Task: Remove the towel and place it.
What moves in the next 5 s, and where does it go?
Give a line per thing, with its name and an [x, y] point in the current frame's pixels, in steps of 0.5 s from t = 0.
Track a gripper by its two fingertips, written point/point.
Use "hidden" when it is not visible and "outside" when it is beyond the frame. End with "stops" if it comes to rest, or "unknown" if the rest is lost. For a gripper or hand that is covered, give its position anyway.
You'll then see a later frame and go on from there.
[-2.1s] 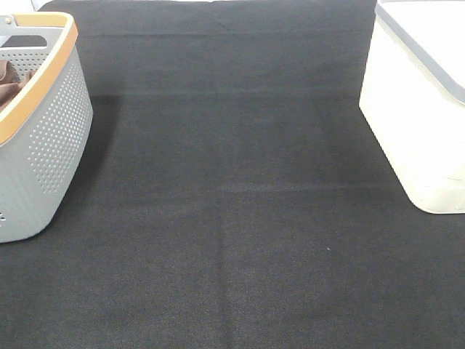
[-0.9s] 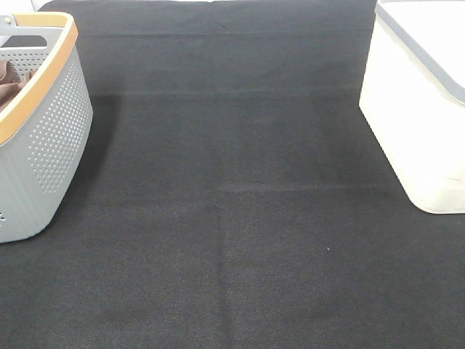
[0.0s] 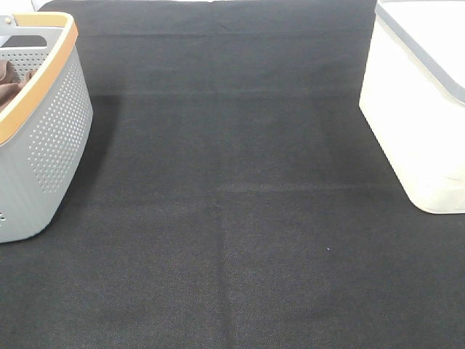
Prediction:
left gripper: outside outside outside outside outside outside outside outside [9, 63]/[0, 65] [10, 68]/[1, 71] [12, 74]/[1, 76]

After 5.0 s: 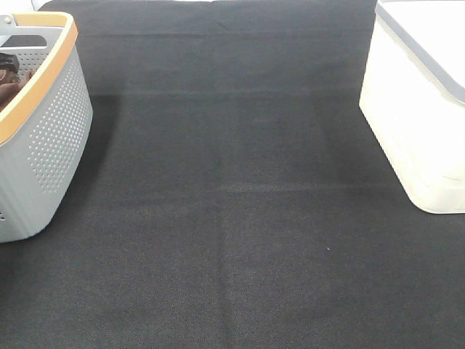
brown towel: [7, 90] [7, 88] [7, 83] [17, 52] [87, 43] [184, 43] [228, 47] [245, 47] [258, 58] [266, 61] [233, 61]
right gripper: outside outside outside outside outside outside [381, 119]/[420, 92] [305, 60]/[344, 60] outside [198, 12]/[248, 25] [179, 27]/[222, 44]

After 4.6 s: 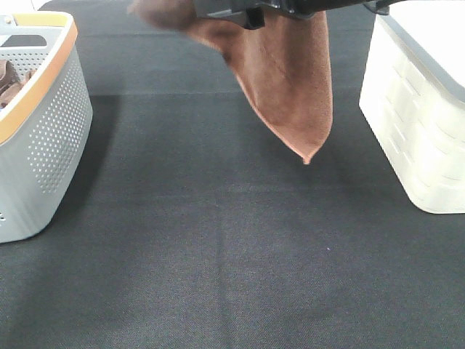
brown towel: [267, 61] [224, 61] [218, 70] [264, 86] [226, 76] [242, 85] [239, 85] [242, 86] stops
right gripper: [198, 12]/[248, 25] [174, 31]/[215, 49] [159, 44]/[190, 65] [167, 39]/[192, 59] [167, 40]/[190, 63] [149, 60]/[173, 80] [160, 47]/[180, 70] [154, 33]/[171, 59] [159, 38]/[180, 63] [161, 55]/[190, 74] [159, 69]/[196, 82]

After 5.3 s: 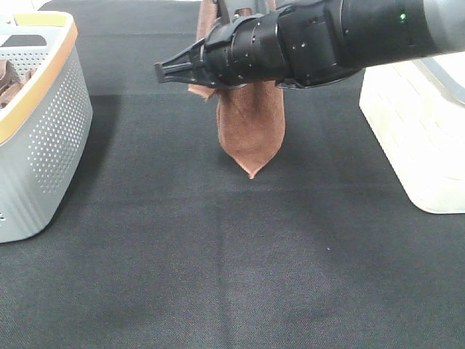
brown towel: [244, 86] [203, 94] [203, 103] [240, 89] [256, 77] [256, 75] [250, 66] [245, 57] [242, 86] [244, 111] [239, 132]
left gripper: outside outside outside outside outside outside outside outside [164, 31]/[170, 31] [154, 87]/[161, 87] [140, 134]/[148, 134]
right gripper: [156, 73]/[195, 83] [136, 74]/[170, 86] [187, 123]/[204, 132] [300, 110]/[310, 113] [344, 63]/[353, 64] outside outside [324, 31]/[331, 31] [329, 91]/[336, 91] [330, 116]/[337, 116] [321, 142]/[328, 141]

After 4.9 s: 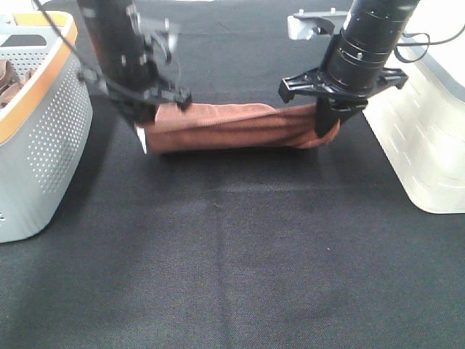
brown towel: [238, 128] [239, 159] [232, 182] [238, 192] [244, 201] stops
left gripper: [140, 126]/[147, 126] [139, 188]/[148, 189] [104, 217]/[141, 235] [96, 174]/[141, 192] [89, 131]/[142, 149] outside outside outside outside outside outside
right gripper: [320, 135]/[327, 135] [328, 183]/[336, 181] [343, 195]/[369, 185] [337, 171]/[380, 161] [331, 147]/[391, 138] outside outside outside outside outside outside

